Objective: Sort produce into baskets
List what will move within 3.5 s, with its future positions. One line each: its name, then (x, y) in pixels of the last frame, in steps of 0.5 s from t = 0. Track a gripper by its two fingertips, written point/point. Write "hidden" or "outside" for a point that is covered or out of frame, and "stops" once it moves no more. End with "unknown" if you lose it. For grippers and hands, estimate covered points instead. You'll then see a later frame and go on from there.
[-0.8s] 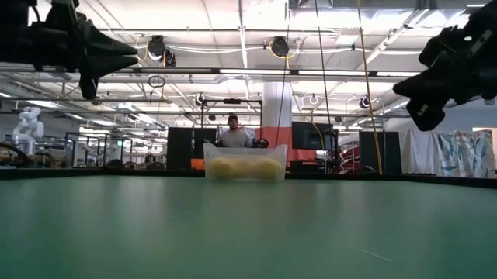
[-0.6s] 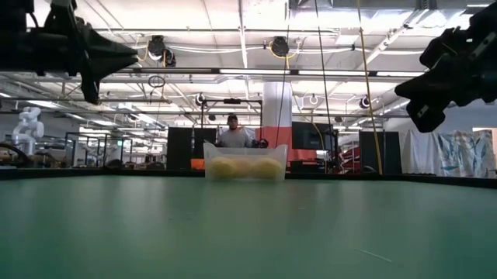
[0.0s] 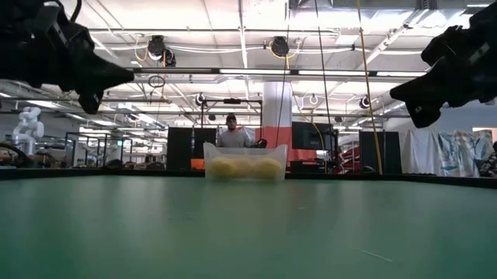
robot's left gripper: (133, 75)/(133, 74) (130, 87)/(130, 87) stops

